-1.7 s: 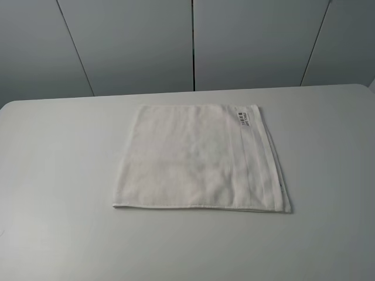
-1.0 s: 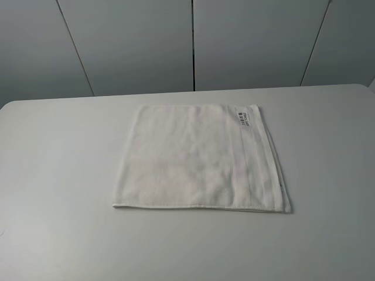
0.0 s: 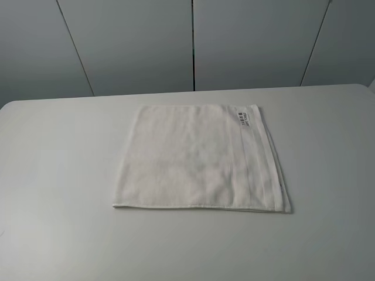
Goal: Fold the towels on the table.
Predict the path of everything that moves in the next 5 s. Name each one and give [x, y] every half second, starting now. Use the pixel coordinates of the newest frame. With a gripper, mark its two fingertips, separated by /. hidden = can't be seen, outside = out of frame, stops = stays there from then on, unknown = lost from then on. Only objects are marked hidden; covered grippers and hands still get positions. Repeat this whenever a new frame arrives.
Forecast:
left gripper: outside outside outside [29, 135]/[30, 131] [55, 188]/[91, 180] [91, 223]/[110, 217] [97, 225]/[115, 218] [100, 227]/[117, 220] stops
right gripper: outside outside outside [325, 128]/[323, 124] [298, 154]/[295, 149] [292, 158]/[289, 153] [287, 176]/[283, 171] [278, 198]/[275, 193] [275, 219]/[274, 212] [286, 228]/[283, 222] [295, 228]/[283, 224]

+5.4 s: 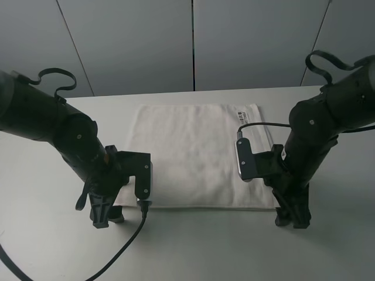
white towel: [199, 159] [200, 160] [200, 160] [200, 160] [200, 159] [203, 150] [201, 143] [202, 141] [204, 143] stops
left gripper: [101, 227]/[118, 220] [102, 227]/[119, 215] [106, 224]/[123, 205] [102, 219]/[120, 196] [93, 214]/[113, 191] [106, 183]/[118, 159] [115, 157]/[118, 135] [122, 139]/[120, 119] [129, 132]/[129, 114] [130, 127]/[138, 115] [124, 114]/[131, 105]
right gripper: [301, 227]/[282, 224] [296, 225]/[272, 204] [291, 225]/[269, 203] [296, 225]/[274, 202] [309, 226]/[282, 201] [292, 195]/[279, 172] [269, 159]/[271, 140] [256, 147]/[263, 130] [249, 145]/[256, 130] [260, 138]/[248, 131] [262, 140]/[258, 131]

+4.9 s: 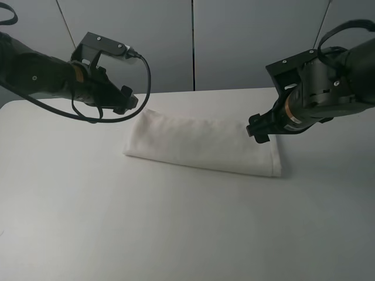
white towel: [204, 145] [204, 145] [204, 145] [204, 145] [204, 145] [204, 145] [204, 145] [203, 144] [202, 144] [201, 138] [188, 135]
left gripper: [122, 112]/[135, 104] [134, 120]/[111, 114] [137, 128]/[108, 123] [139, 137]/[111, 132] [139, 138]/[111, 134] stops
right gripper: [261, 140]/[250, 132] [266, 136]/[303, 130] [265, 137]/[313, 132] [263, 140]/[311, 136] [251, 143]/[295, 142] [246, 155]/[287, 153] [246, 156]/[284, 154] [250, 155]/[272, 151] [255, 153]/[267, 148] [252, 133]/[265, 128] [220, 111]/[236, 109]

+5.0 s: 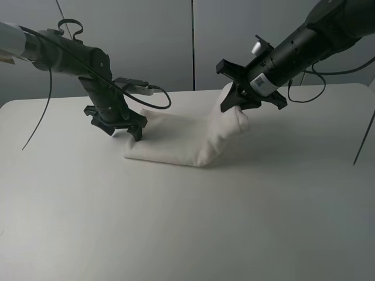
white towel: [189, 135] [176, 135] [172, 137] [166, 137] [163, 137] stops
left gripper: [138, 140]/[111, 135] [138, 141]/[111, 135] [138, 141]/[111, 136] [138, 140]/[111, 136] [133, 125]/[105, 119] [131, 108]/[102, 101] [128, 103]/[99, 95] [116, 85]/[85, 75] [85, 61]/[47, 48] [35, 90]/[11, 81] outside
right gripper: [223, 111]/[238, 109] [189, 113]/[204, 111] [171, 115]/[187, 116] [154, 118]/[169, 119] [153, 115]/[168, 117] [141, 108]/[163, 116] [132, 106]/[164, 117] [156, 99]/[181, 101] [211, 85]/[231, 82] [280, 112]/[291, 108] outside

